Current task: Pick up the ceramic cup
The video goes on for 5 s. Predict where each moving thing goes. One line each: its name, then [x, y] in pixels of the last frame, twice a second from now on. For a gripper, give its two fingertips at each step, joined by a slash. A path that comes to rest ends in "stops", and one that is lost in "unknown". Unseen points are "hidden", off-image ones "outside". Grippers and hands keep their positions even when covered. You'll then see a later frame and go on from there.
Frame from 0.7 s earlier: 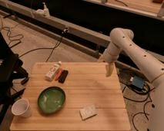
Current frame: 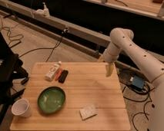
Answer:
robot's right gripper: [107, 78]/[99, 64] [107, 78]/[99, 64] [107, 78]/[99, 64] [104, 78]/[95, 65] [86, 78]/[77, 65] [73, 84]/[60, 70] [67, 91]/[51, 77] [64, 94]/[48, 81] [49, 102]/[31, 91] [36, 110]/[14, 103] [35, 110]/[13, 104]

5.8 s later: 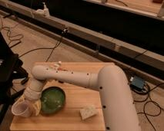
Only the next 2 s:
white cup: [22, 108] [22, 111] [23, 114] [23, 105] [23, 97]
robot's right gripper: [35, 117]/[14, 109] [34, 117]/[21, 112] [30, 114]/[28, 113] [28, 108]/[27, 108] [32, 99]/[30, 98]

